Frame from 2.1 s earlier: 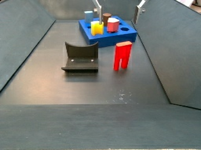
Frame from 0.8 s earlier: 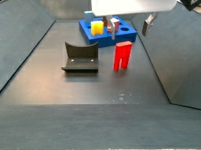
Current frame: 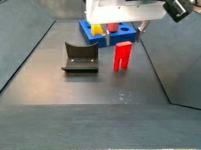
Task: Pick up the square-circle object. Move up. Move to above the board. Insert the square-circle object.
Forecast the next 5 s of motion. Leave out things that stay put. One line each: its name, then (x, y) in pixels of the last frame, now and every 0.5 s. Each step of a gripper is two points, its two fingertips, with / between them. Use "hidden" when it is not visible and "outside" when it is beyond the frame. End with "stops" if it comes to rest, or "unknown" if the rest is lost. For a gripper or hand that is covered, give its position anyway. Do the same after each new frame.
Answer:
red two-legged square-circle block: (122, 55) (122, 55) (122, 55) (123, 55) (123, 56) (124, 55) (125, 49) (128, 36) (133, 20) (139, 4) hidden
gripper: (110, 44)/(135, 41) (109, 48)/(133, 44) (111, 51)/(134, 46) (111, 57)/(133, 52) (117, 55)/(127, 53) (118, 56)/(128, 54) (118, 51)/(128, 49) (121, 39)/(132, 37) (128, 19)/(139, 17) outside outside

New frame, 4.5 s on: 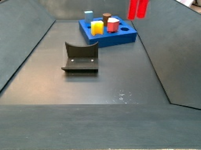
red two-legged square-circle block: (139, 4) hidden hidden hidden hidden hidden hidden (111, 0) (112, 1) (111, 3) (112, 4)
gripper: outside outside outside outside outside outside outside outside outside outside outside/(116, 0)

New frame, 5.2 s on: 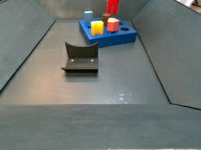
red two-legged square-circle block: (113, 4) (115, 6) (116, 7) (117, 7) (117, 7) (115, 8) (116, 8) (116, 8) (116, 9) (115, 10) (114, 13)
gripper: (110, 1)/(116, 1) (112, 3)/(118, 3) (112, 4)/(119, 4) (113, 6)/(120, 5) (113, 5)/(120, 5) (112, 7)/(118, 6) (112, 7)/(118, 7) (112, 7)/(118, 7) (112, 8)/(118, 7) (111, 8)/(118, 8) (110, 11)/(117, 11)

